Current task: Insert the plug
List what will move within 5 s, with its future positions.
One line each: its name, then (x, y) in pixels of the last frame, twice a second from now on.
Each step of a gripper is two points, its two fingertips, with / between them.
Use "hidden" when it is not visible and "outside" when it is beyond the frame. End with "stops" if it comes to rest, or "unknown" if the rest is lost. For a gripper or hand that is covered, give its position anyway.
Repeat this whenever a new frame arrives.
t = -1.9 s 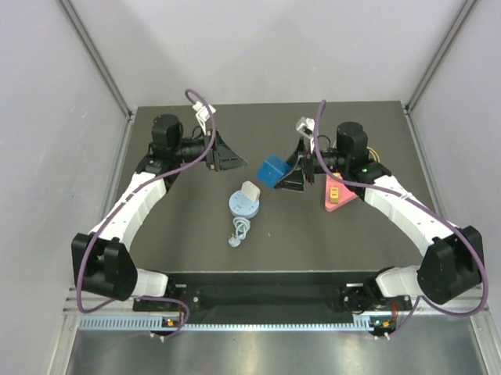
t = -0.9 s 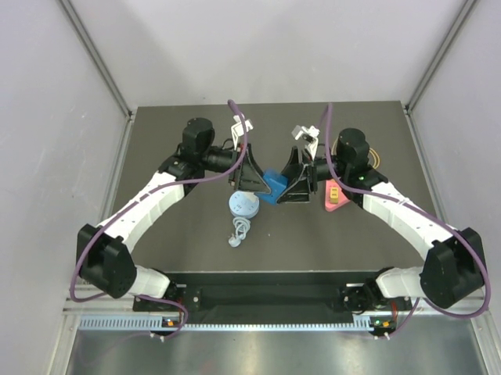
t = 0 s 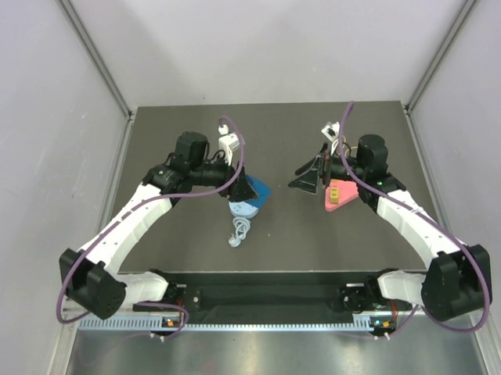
blue cube plug adapter: (255, 191) (226, 204) (229, 211) (239, 203) (239, 205) (239, 205) (239, 205) (242, 203) (241, 203) (243, 195) (245, 187)
robot's left gripper: (247, 187)/(257, 195) (213, 195)/(227, 206) (219, 203)/(232, 214) (228, 192)/(240, 205) (230, 195)/(241, 207) (230, 196)/(242, 208) (230, 197)/(243, 208) (238, 193)/(252, 203) (233, 196)/(248, 205) (227, 201)/(242, 211) (229, 188)/(245, 196)
robot's right gripper: (288, 183)/(295, 173) (292, 181)/(302, 171) (292, 186)/(303, 177) (291, 186)/(302, 178) (291, 186)/(302, 177) (291, 186)/(302, 177) (291, 186)/(302, 178) (291, 188)/(302, 179) (292, 189)/(304, 181) (293, 188)/(307, 183) (282, 195)/(296, 185)

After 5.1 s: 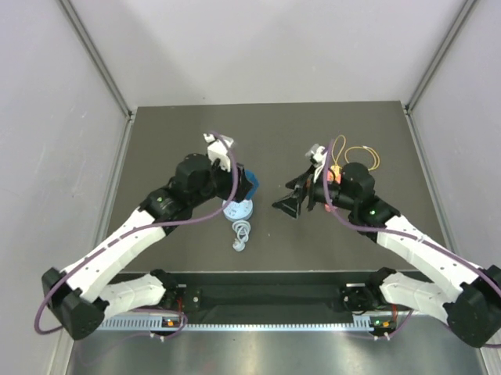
blue cube plug adapter: (246, 184) (262, 174) (271, 171) (273, 172) (275, 180) (276, 187) (276, 192) (271, 191) (246, 189) (232, 202) (228, 207)
robot's left gripper: (236, 177)/(252, 184) (257, 166)/(268, 168) (266, 166)/(270, 167) (269, 168)/(271, 168) (271, 174)/(274, 177) (270, 186)/(274, 190) (271, 190)/(276, 194) (265, 189)/(274, 193) (229, 181)/(245, 189) (223, 198)/(236, 209) (220, 200)/(234, 211)
robot's right gripper: (273, 202)/(286, 185) (274, 195)/(289, 163) (269, 197)/(285, 160) (262, 189)/(278, 154) (266, 189)/(275, 166) (267, 199)/(274, 176) (268, 202)/(273, 179) (269, 216)/(277, 178) (289, 223)/(305, 187) (289, 218)/(306, 185) (285, 219)/(301, 187)

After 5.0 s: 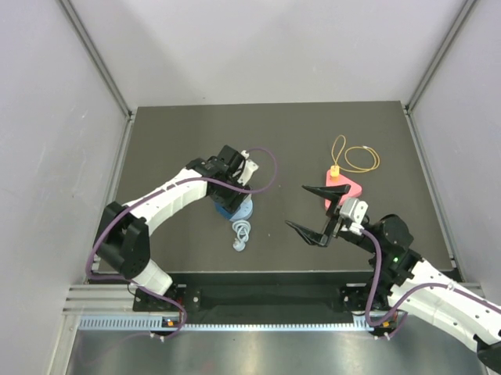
robot's right gripper: (285, 219)/(301, 187) (285, 220)/(300, 187) (286, 218)/(302, 186) (284, 217)/(300, 184) (284, 217)/(300, 185) (283, 217)/(298, 185) (280, 214)/(295, 182) stops

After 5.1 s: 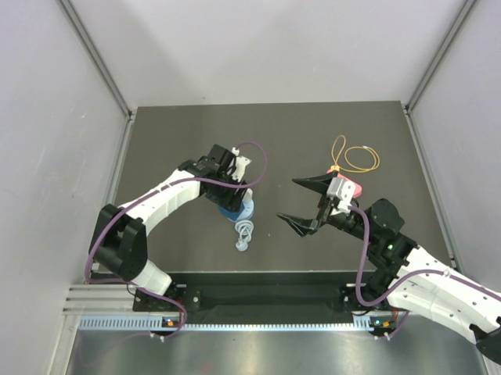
robot's right gripper: (277, 212)/(292, 180) (276, 212)/(290, 181) (276, 212)/(291, 181) (277, 212)/(291, 180) (278, 212)/(293, 180) (278, 212)/(293, 180) (278, 212)/(293, 180) (277, 212)/(291, 181) (274, 212)/(289, 181) (260, 215)/(276, 204) (241, 238)/(247, 232)

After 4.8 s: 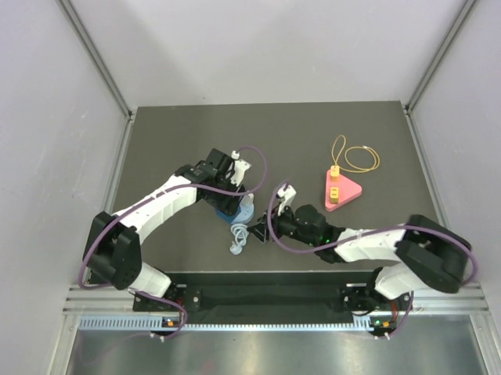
blue cube plug adapter: (228, 209) (229, 210) (229, 211) (231, 208) (232, 207) (233, 206) (233, 204) (235, 201) (233, 199) (230, 201) (227, 204)
round light-blue power socket with cord: (239, 217) (238, 216) (238, 216) (238, 214) (238, 213) (237, 213) (237, 212) (235, 212) (228, 212) stops
robot's left gripper: (221, 204)/(234, 213) (223, 205)/(237, 214) (223, 205)/(236, 214) (224, 202)/(237, 211) (225, 200)/(238, 209) (224, 199)/(236, 210) (224, 197)/(235, 209) (227, 191)/(238, 203) (226, 191)/(238, 203) (224, 193)/(237, 204) (219, 196)/(233, 207)
robot's right gripper: (247, 228)/(257, 220) (241, 237)/(245, 232) (245, 236)/(246, 235) (245, 234)/(245, 234) (245, 233)/(245, 233) (246, 233)/(246, 233) (246, 233)/(246, 233) (241, 235)/(250, 228) (235, 228)/(237, 227) (241, 227)/(242, 226) (241, 227)/(242, 226)

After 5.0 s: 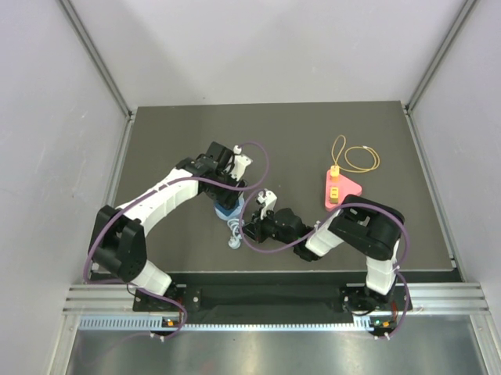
robot's left gripper: (219, 197)/(232, 207) (218, 197)/(232, 207) (215, 200)/(230, 208) (215, 201)/(230, 208) (215, 201)/(231, 208) (214, 202)/(230, 209) (214, 204)/(231, 210) (212, 198)/(228, 204) (213, 201)/(229, 208) (214, 203)/(230, 209) (214, 206)/(230, 211)

